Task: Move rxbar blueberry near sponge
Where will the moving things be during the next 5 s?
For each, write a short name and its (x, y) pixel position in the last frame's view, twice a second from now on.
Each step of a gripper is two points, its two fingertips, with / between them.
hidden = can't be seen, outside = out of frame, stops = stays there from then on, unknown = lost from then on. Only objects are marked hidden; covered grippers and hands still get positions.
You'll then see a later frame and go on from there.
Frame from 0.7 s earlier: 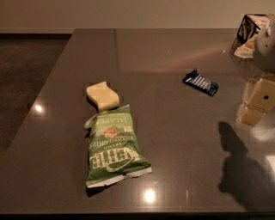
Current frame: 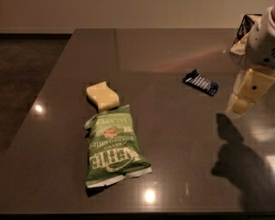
blue rxbar snack bar: (201, 82) (201, 82) (201, 82) (201, 82) (201, 82) (201, 82) (201, 82) (200, 81) (184, 79) (162, 77) (140, 78)
robot gripper: (232, 116)/(229, 103) (219, 103)/(219, 90) (206, 89)/(208, 78) (202, 90)/(207, 77) (199, 94)/(206, 78) (198, 96)/(206, 79) (200, 92)/(205, 80) (201, 88)/(204, 81) (187, 84)/(190, 78) (166, 79)/(169, 74) (144, 79)/(147, 74)

